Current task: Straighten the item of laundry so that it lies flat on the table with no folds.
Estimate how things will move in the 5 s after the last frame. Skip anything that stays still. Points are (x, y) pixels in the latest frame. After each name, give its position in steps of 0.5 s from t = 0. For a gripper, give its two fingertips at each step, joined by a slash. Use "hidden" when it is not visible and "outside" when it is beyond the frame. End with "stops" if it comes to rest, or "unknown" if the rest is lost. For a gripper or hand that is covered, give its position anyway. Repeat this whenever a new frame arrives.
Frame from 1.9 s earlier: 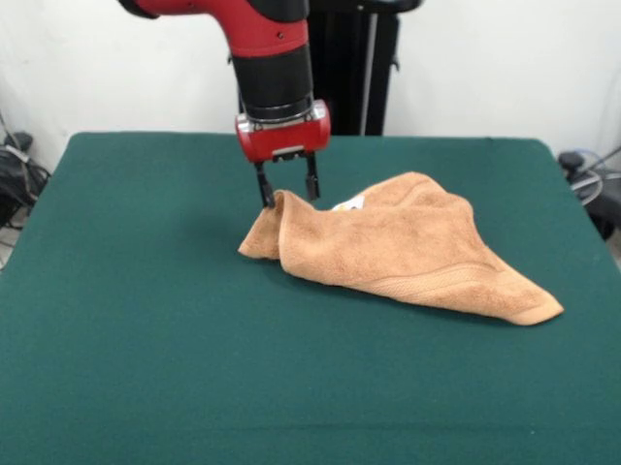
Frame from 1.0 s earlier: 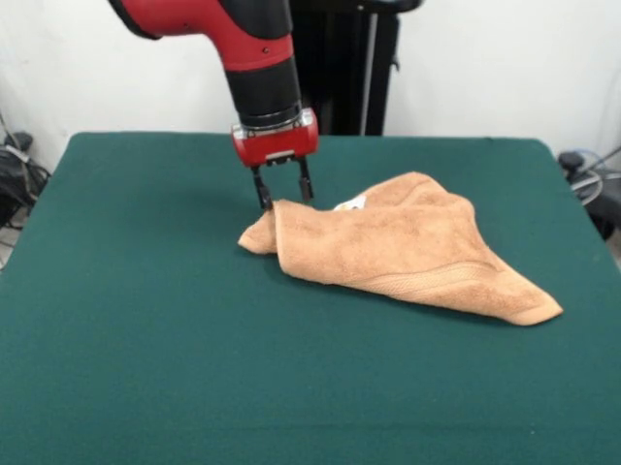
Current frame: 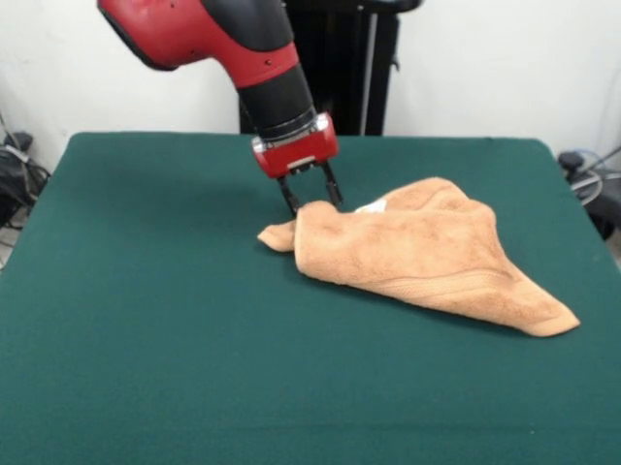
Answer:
peach towel: (424, 256) (435, 260) (443, 264) (447, 264) (455, 270) (455, 270) (454, 270) (442, 264) (419, 258) (401, 252) (394, 250)
gripper: (342, 201)/(314, 212) (358, 193)/(330, 206) (363, 192)/(336, 205) (367, 191)/(340, 205) (354, 198)/(354, 198) (349, 198)/(349, 198) (343, 193)/(343, 193) (329, 175)/(329, 175) (304, 169)/(304, 169) (281, 170)/(281, 170) (275, 170)/(275, 170)

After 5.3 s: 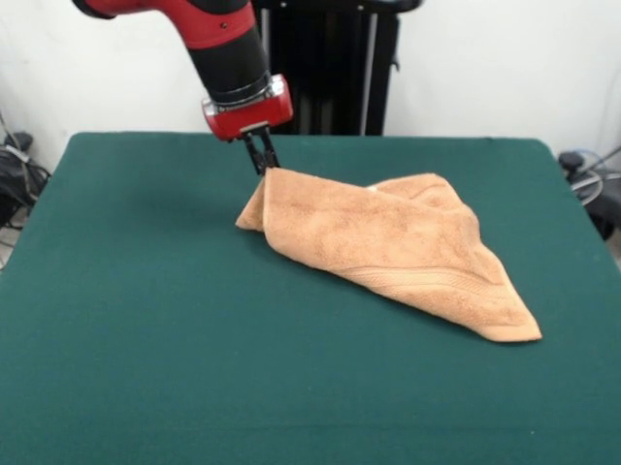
peach towel: (392, 250) (390, 249) (384, 248) (378, 246) (373, 245) (363, 243) (354, 243) (342, 243) (330, 243) (321, 242) (314, 242)
gripper: (275, 170)/(275, 170) (274, 167)/(274, 167) (267, 165)/(267, 165) (262, 162)/(262, 162) (256, 161)/(256, 161) (241, 158)/(241, 158) (227, 161)/(227, 161) (208, 164)/(208, 164) (192, 169)/(192, 169) (183, 169)/(183, 169) (174, 171)/(174, 171)

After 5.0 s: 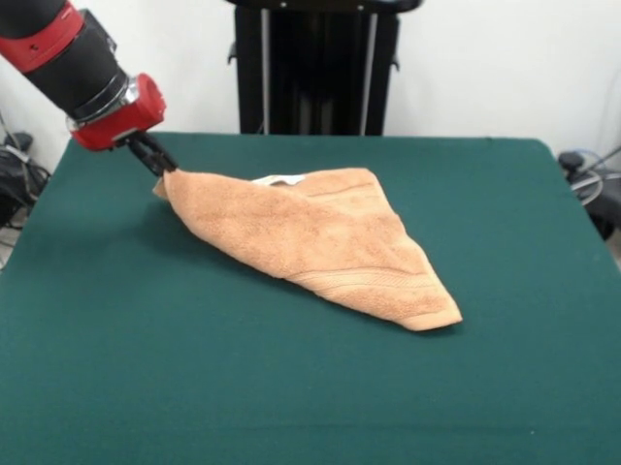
peach towel: (314, 242) (307, 241) (291, 239) (270, 237) (260, 237) (256, 237) (253, 237) (244, 235) (236, 235) (232, 239) (232, 239)
gripper: (173, 171)/(173, 171) (162, 171)/(162, 171) (147, 167)/(147, 167) (123, 166)/(123, 166) (114, 167)/(114, 167) (113, 168)/(113, 168) (110, 165)/(110, 165) (100, 159)/(100, 159) (90, 152)/(88, 153) (99, 144)/(68, 156) (100, 136)/(68, 148)

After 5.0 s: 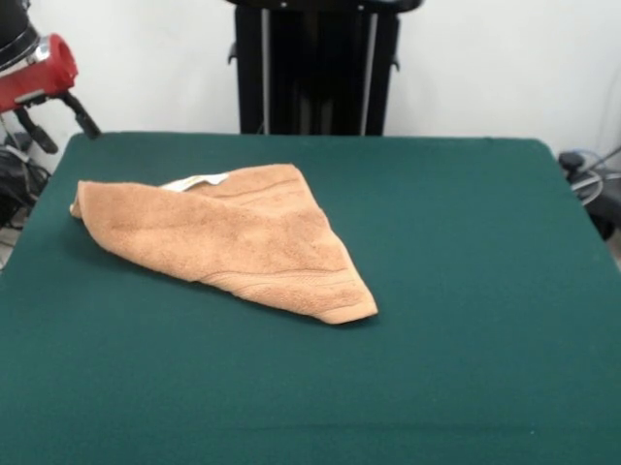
gripper: (97, 138)/(66, 149) (143, 126)/(109, 136) (217, 111)/(183, 122) (257, 104)/(225, 114) (277, 96)/(247, 107) (296, 84)/(267, 93) (303, 82)/(276, 89) (305, 88)/(278, 93) (291, 93)/(265, 96) (292, 96)/(266, 98) (313, 94)/(289, 96)

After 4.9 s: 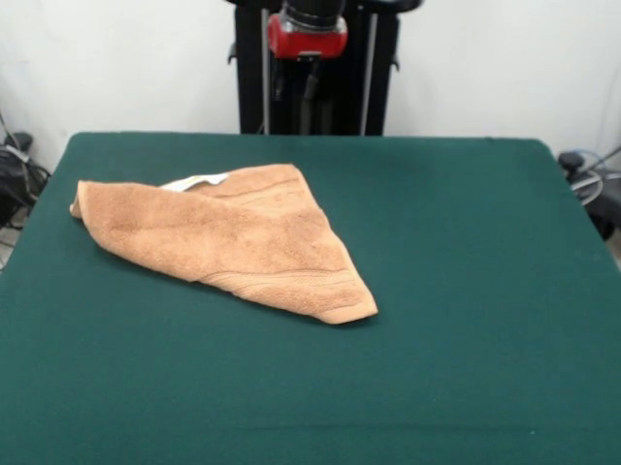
gripper: (308, 96)/(283, 97) (321, 88)/(298, 88) (330, 51)/(306, 51) (336, 30)/(310, 32) (327, 36)/(300, 36) (312, 57)/(284, 56) (303, 83)/(274, 81) (303, 91)/(274, 90) (306, 99)/(277, 97) (314, 102)/(285, 101) (325, 99)/(298, 100)

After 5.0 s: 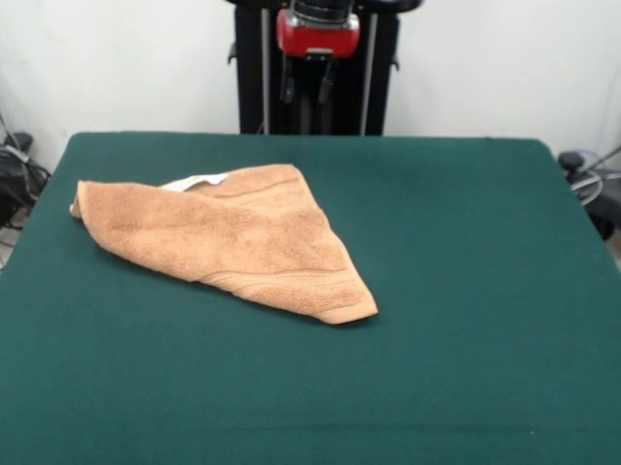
gripper: (325, 99)/(298, 100) (330, 103)/(304, 104) (333, 106)/(308, 108) (338, 111)/(314, 113) (343, 117)/(319, 120) (344, 115)/(320, 118) (343, 98)/(319, 101) (344, 92)/(321, 95) (343, 95)/(319, 98) (338, 105)/(314, 107) (326, 120)/(302, 122)

